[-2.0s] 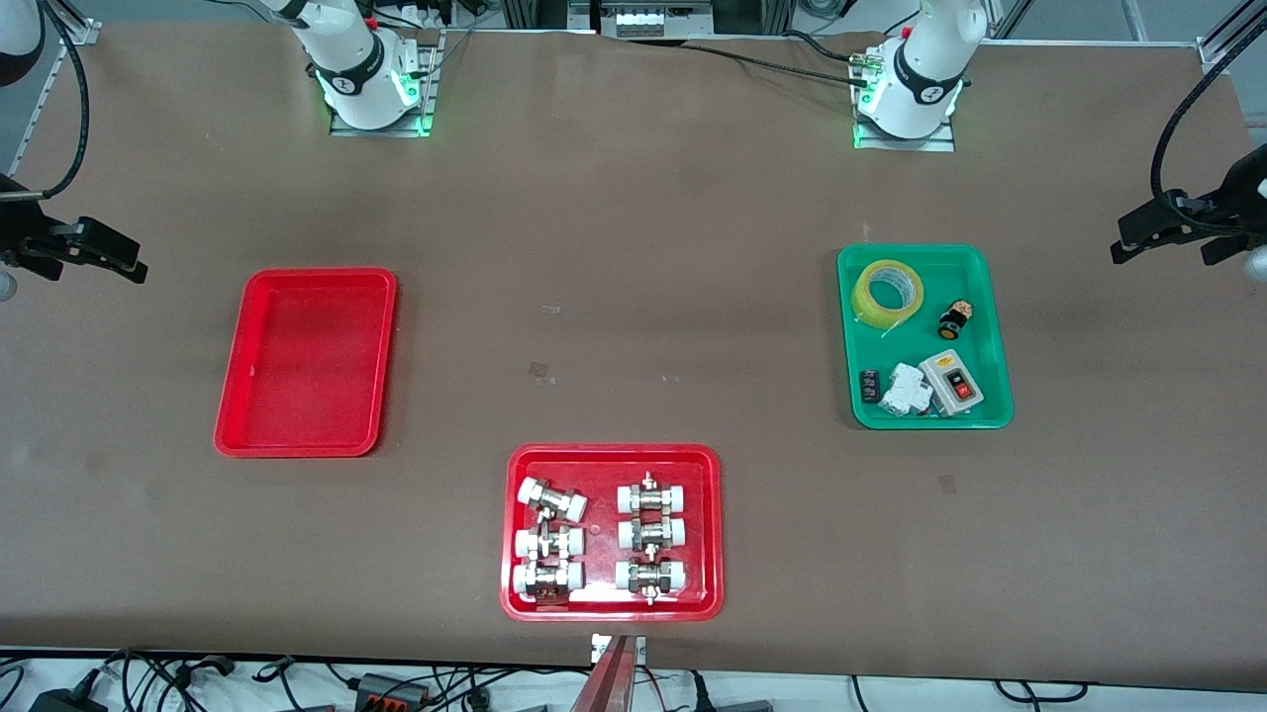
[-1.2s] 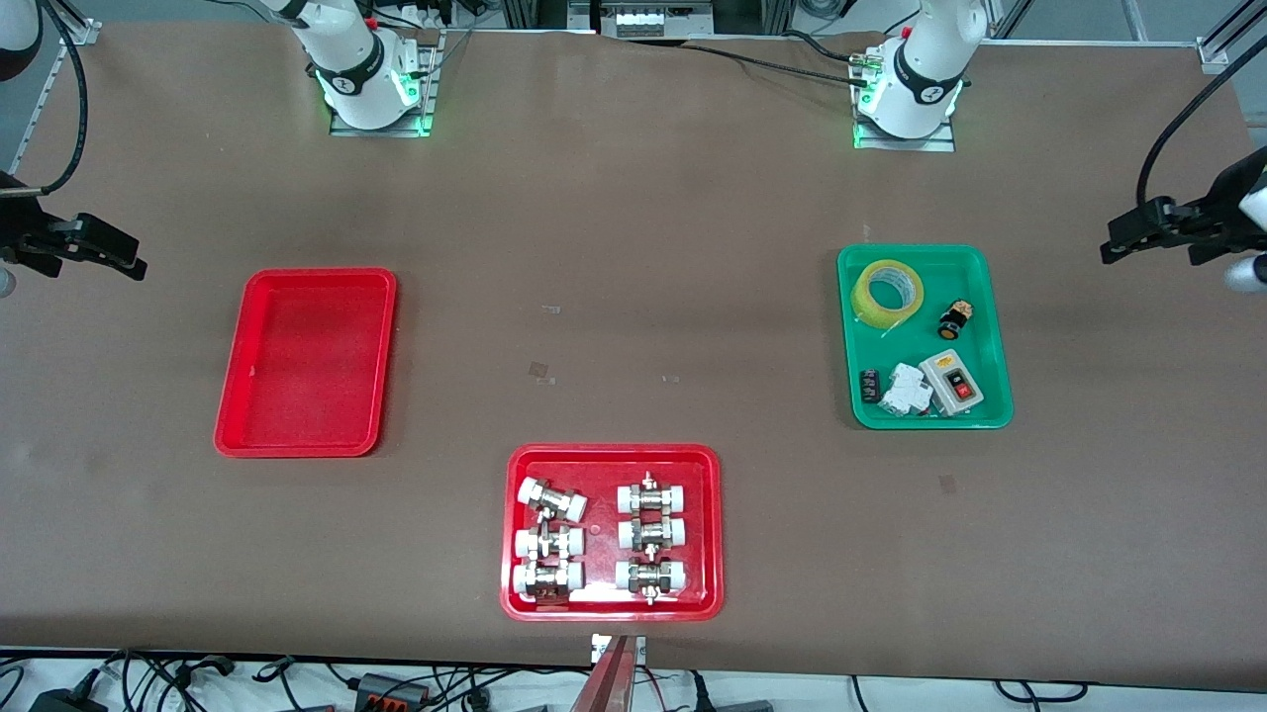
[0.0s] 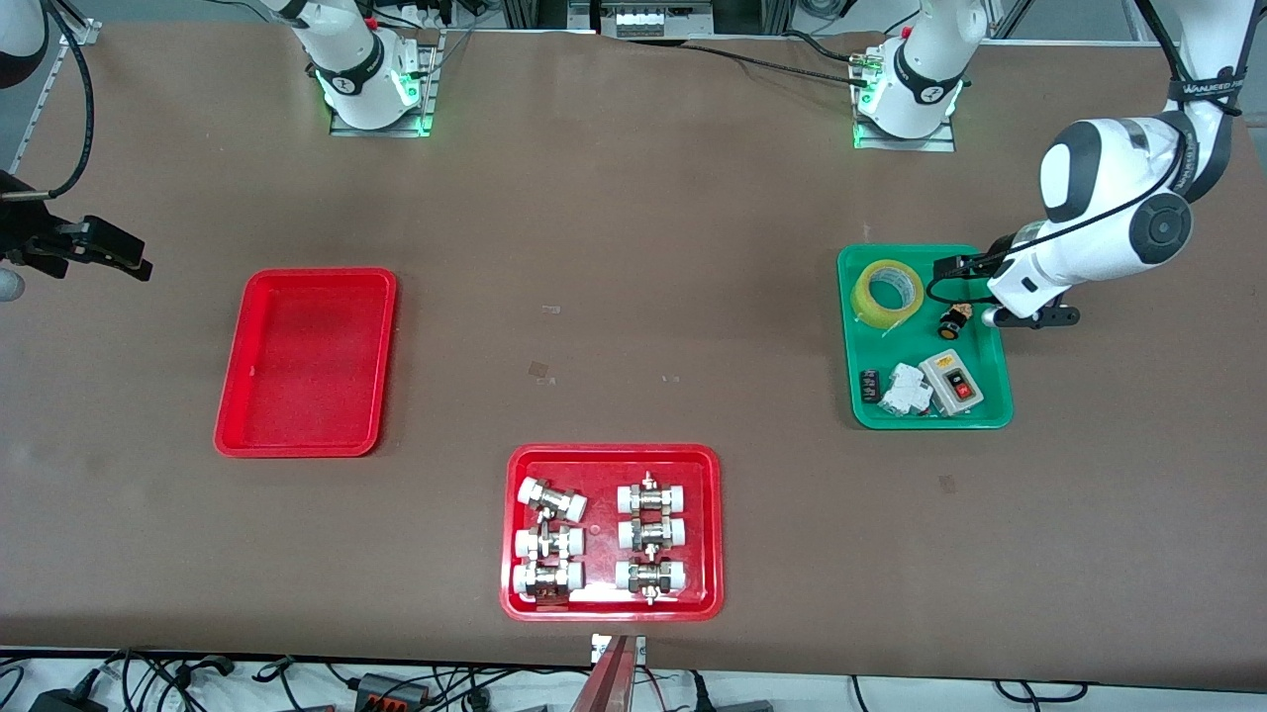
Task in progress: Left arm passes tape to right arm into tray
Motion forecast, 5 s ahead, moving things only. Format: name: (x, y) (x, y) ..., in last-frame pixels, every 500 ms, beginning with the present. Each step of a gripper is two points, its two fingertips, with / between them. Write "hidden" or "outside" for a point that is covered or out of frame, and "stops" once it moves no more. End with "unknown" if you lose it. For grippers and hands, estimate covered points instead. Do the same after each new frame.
yellow tape roll: (887, 293) (887, 293) (887, 293) (886, 292) (883, 291) (879, 294) (860, 289) (741, 259) (629, 261) (611, 276) (607, 283)
robot's left gripper: (936, 275)/(988, 273) (904, 280)/(953, 276) (897, 288)/(945, 283) (898, 287)/(932, 284) (898, 286)/(908, 284) (897, 287)/(908, 285) (889, 284)/(900, 282) (764, 252)/(775, 251) (653, 248)/(665, 246) (634, 269)/(645, 266) (632, 271)/(643, 267)
robot's right gripper: (66, 271)/(144, 274) (67, 272)/(145, 275) (67, 273)/(144, 276) (66, 273)/(144, 276) (65, 273)/(143, 276) (65, 273)/(143, 276) (81, 276)/(159, 277) (196, 310)/(263, 302) (330, 341)/(369, 320) (448, 341)/(483, 311) (517, 335)/(560, 305)

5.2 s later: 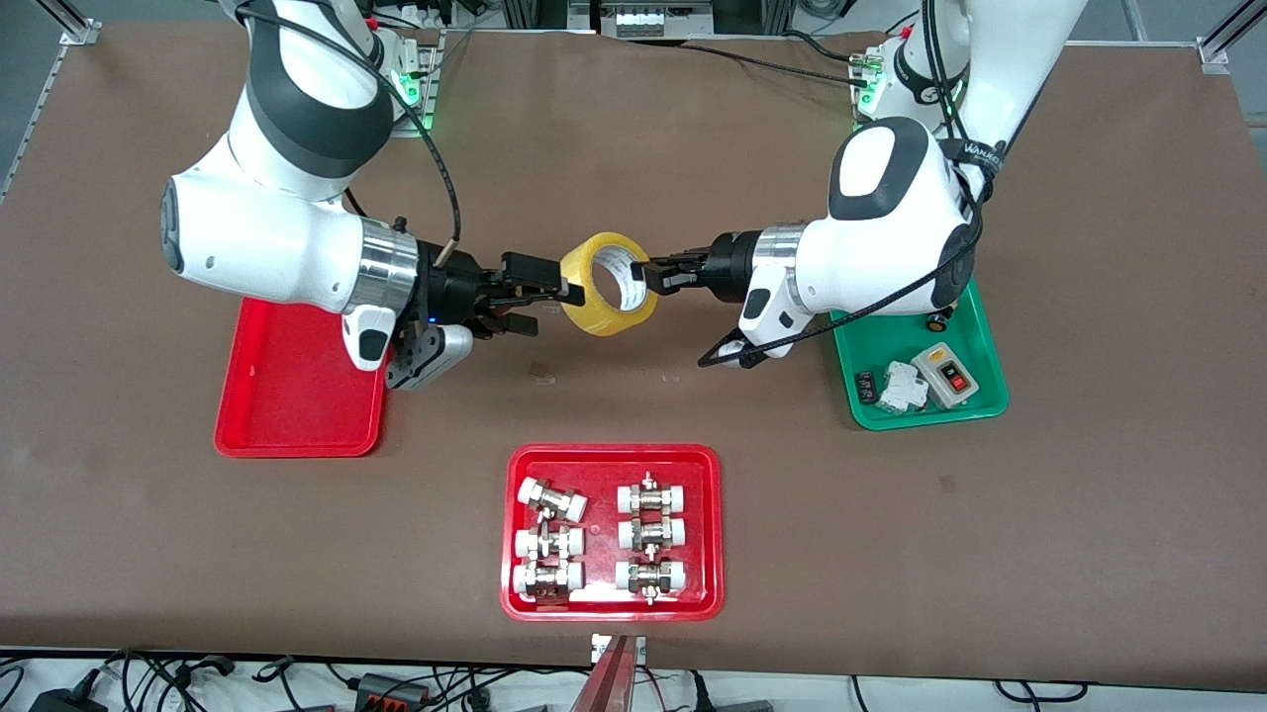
yellow tape roll: (608, 283) (608, 283) (608, 283) (608, 283) (607, 284) (606, 285) (602, 286) (587, 299) (488, 337) (332, 370) (306, 356)
robot's left gripper: (632, 271)/(643, 267) (632, 272)/(643, 268) (632, 272)/(643, 268) (632, 272)/(643, 268) (632, 272)/(643, 268) (630, 272)/(640, 268) (625, 276)/(647, 267) (632, 287)/(678, 268) (748, 291)/(805, 285) (901, 289)/(970, 298) (992, 246)/(1071, 257)
robot's right gripper: (537, 328)/(581, 300) (548, 321)/(593, 297) (560, 317)/(606, 293) (558, 315)/(603, 291) (558, 312)/(602, 290) (570, 304)/(596, 291) (566, 307)/(592, 294) (565, 308)/(590, 296) (461, 368)/(482, 365) (289, 379)/(297, 380) (278, 370)/(287, 366)

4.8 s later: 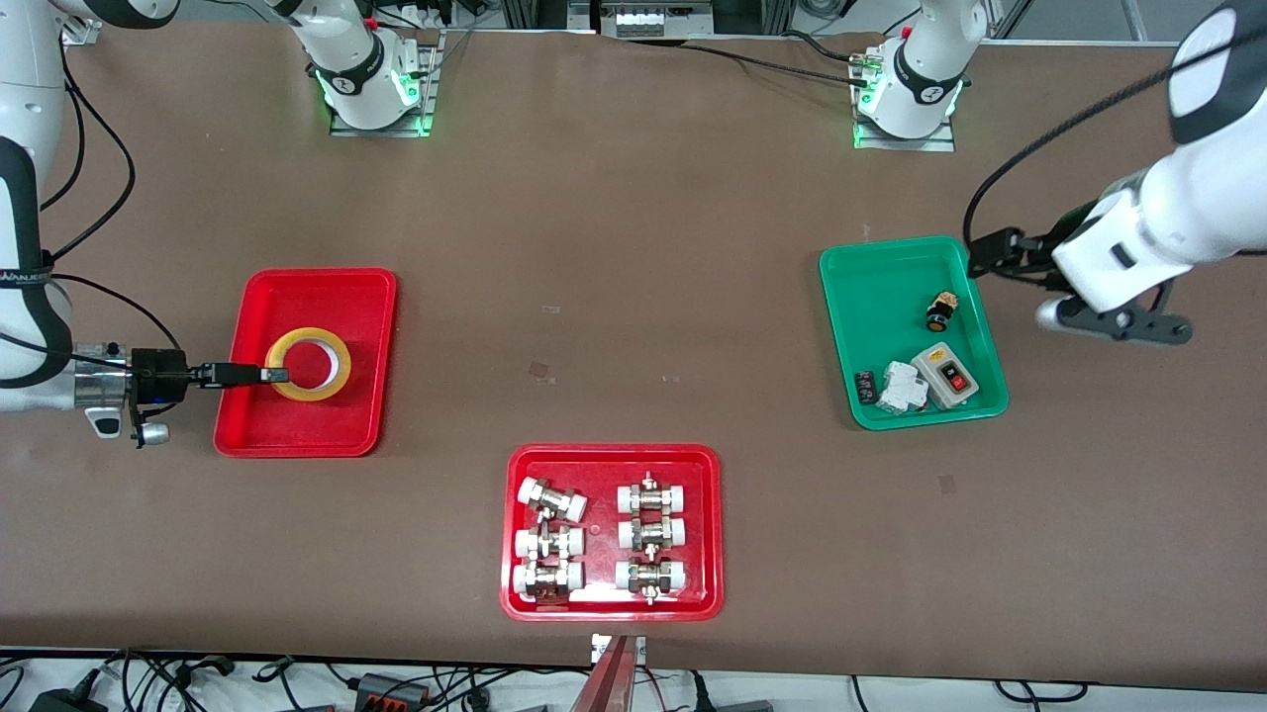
robot's left gripper: (972, 269)/(1044, 281) (1000, 227)/(1082, 240) (1010, 224)/(1094, 237) (1022, 220)/(1107, 231) (1038, 225)/(1124, 234) (1079, 243)/(1165, 253) (1074, 248)/(1158, 259) (1068, 259)/(1148, 265) stops
robot's right gripper: (280, 376)/(288, 374) (277, 361)/(286, 358) (289, 361)/(298, 357) (285, 365)/(300, 357) (282, 373)/(301, 361) (273, 388)/(302, 369) (174, 389)/(228, 375) (100, 331)/(167, 330) (21, 354)/(102, 357) (4, 356)/(90, 360) (51, 303)/(130, 306)

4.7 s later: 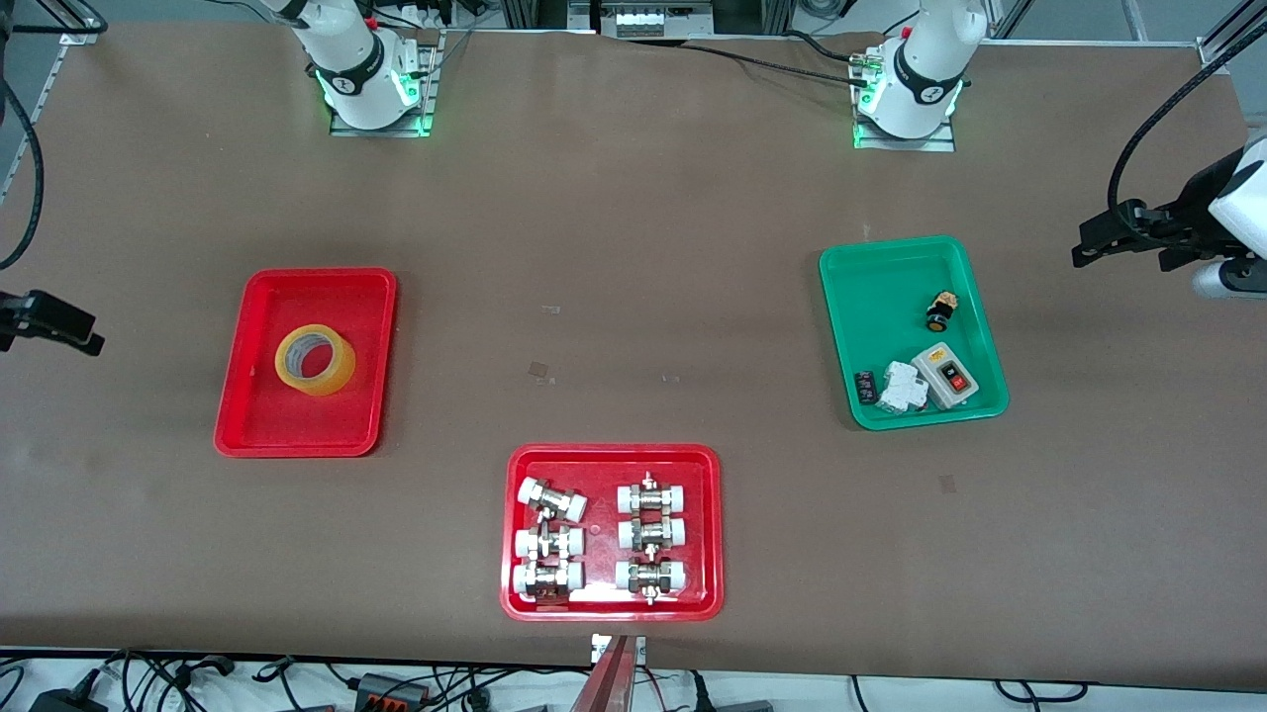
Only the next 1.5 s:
robot's right gripper: (11, 344)/(95, 348) (64, 296)/(141, 298) stops

